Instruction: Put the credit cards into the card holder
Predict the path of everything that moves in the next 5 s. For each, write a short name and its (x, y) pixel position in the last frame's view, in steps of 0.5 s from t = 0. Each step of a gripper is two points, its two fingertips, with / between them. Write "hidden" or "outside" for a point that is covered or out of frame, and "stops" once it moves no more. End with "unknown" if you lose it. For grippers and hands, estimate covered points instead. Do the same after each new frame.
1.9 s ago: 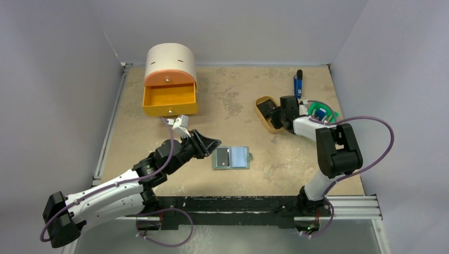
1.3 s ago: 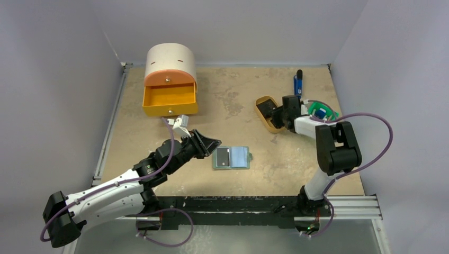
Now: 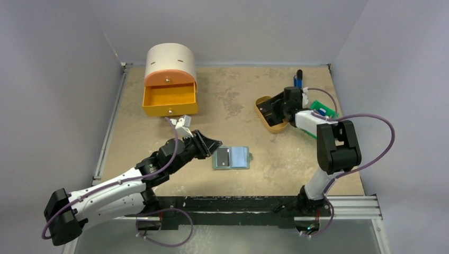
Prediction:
black credit card: (269, 112) (269, 112) (269, 112) (269, 112) (269, 112) (269, 111) (269, 109) (272, 95) (269, 96) (264, 101) (259, 108)
robot's left gripper: (218, 143)/(221, 142) (218, 143)/(221, 142) (218, 143)/(221, 142) (218, 143)/(221, 142) (218, 143)/(221, 142) (218, 143)/(221, 142) (218, 143)/(221, 143) (217, 143)/(221, 143) (214, 141)/(217, 140) (208, 134)/(212, 134) (207, 127)/(210, 126)
robot's right gripper: (267, 101)/(272, 111) (266, 105)/(271, 115) (267, 108)/(269, 114) (267, 110)/(268, 113) (268, 111)/(269, 113) (269, 110)/(269, 111) (269, 109)/(269, 109) (272, 96)/(272, 96) (279, 86)/(279, 86) (264, 98)/(264, 98) (264, 112)/(264, 112)

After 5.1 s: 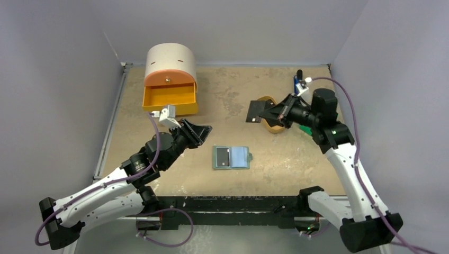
black credit card: (257, 112) (249, 153) (248, 161) (249, 161) (249, 160) (247, 161) (246, 162) (241, 161) stops
robot's left gripper: (207, 128)/(211, 127) (216, 147)/(220, 147) (217, 154)/(220, 154) (216, 157)/(218, 157) (215, 158)/(217, 158) (215, 159)/(217, 159) (214, 159)/(217, 159) (214, 159)/(217, 159) (224, 155)/(228, 155) (225, 157)/(229, 157) (225, 157)/(225, 157)
robot's right gripper: (259, 115)/(259, 115) (253, 158)/(253, 158) (251, 162)/(251, 162) (251, 163)/(251, 163) (253, 161)/(253, 161) (250, 161)/(250, 161) (250, 162)/(250, 162) (243, 161)/(243, 161) (242, 160)/(242, 160) (241, 160)/(241, 160) (246, 159)/(246, 159)

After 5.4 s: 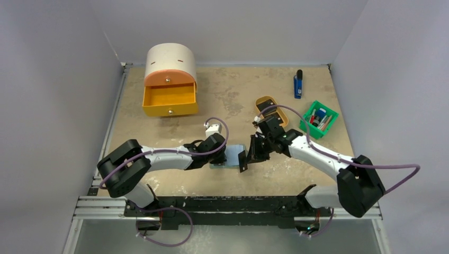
black credit card: (243, 161) (238, 158) (229, 154) (224, 155) (226, 155) (227, 155) (225, 155) stops
robot's left gripper: (224, 157)/(225, 157) (222, 157)/(224, 157) (216, 151)/(219, 150) (214, 153)/(217, 153) (212, 161)/(213, 161) stops
robot's right gripper: (246, 162)/(246, 162) (240, 159)/(240, 159) (232, 154)/(232, 154) (227, 155)/(227, 155) (229, 152)/(229, 152) (231, 156)/(231, 156) (228, 155)/(228, 155) (229, 158)/(229, 158) stops

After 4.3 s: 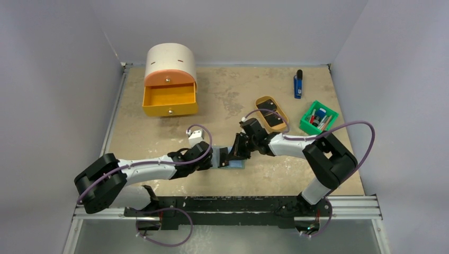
robot's left gripper: (210, 161)/(210, 161) (209, 162)/(210, 161) (209, 162)/(210, 161) (209, 162)/(210, 161) (209, 162)/(210, 162) (209, 162)/(210, 162) (208, 162)/(209, 162) (205, 162)/(207, 162) (201, 157)/(204, 157) (206, 152)/(208, 152) (204, 151)/(211, 150)
robot's right gripper: (227, 158)/(227, 158) (228, 158)/(228, 158) (228, 160)/(228, 160) (228, 159)/(228, 159) (227, 157)/(227, 157) (224, 158)/(224, 158) (220, 157)/(220, 157) (219, 159)/(222, 160) (219, 158)/(223, 160) (237, 137)/(243, 138) (266, 114)/(275, 125)

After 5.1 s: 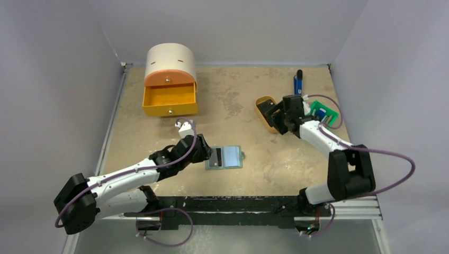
black credit card: (268, 109) (268, 109) (268, 109) (268, 109) (268, 109) (268, 109) (268, 109) (267, 102) (250, 120) (241, 157) (242, 161)
robot's left gripper: (204, 151)/(211, 150) (203, 152)/(210, 151) (203, 153)/(210, 152) (203, 154)/(209, 152) (203, 153)/(209, 152) (203, 154)/(209, 152) (203, 153)/(209, 152) (202, 152)/(208, 151) (203, 146)/(209, 145) (211, 149)/(216, 148) (215, 151)/(220, 150)
robot's right gripper: (267, 113)/(275, 125) (265, 109)/(271, 120) (266, 107)/(270, 116) (267, 108)/(269, 114) (267, 110)/(269, 114) (268, 111)/(269, 112) (269, 109)/(269, 109) (277, 94)/(277, 94) (247, 132)/(247, 132) (242, 156)/(242, 156) (244, 161)/(244, 161)

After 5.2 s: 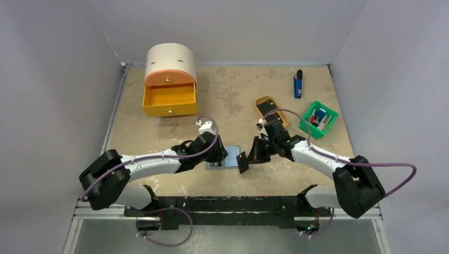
black credit card: (242, 163) (245, 163) (246, 163) (244, 163) (241, 163) (237, 163) (231, 163) (225, 161) (221, 161) (224, 160) (226, 159)
robot's left gripper: (221, 154)/(227, 153) (223, 154)/(231, 154) (223, 154)/(230, 155) (223, 154)/(224, 154) (222, 155)/(223, 155) (221, 155)/(223, 155) (218, 151)/(221, 151) (209, 149)/(213, 149) (210, 156)/(212, 156) (206, 159)/(208, 158) (206, 159)/(208, 159)
robot's right gripper: (246, 162)/(246, 162) (248, 163)/(248, 163) (248, 163)/(248, 163) (248, 163)/(248, 163) (243, 159)/(243, 159) (240, 162)/(240, 162) (235, 162)/(235, 162) (226, 160)/(226, 160) (224, 159)/(224, 159) (228, 158)/(228, 158) (228, 159)/(228, 159)

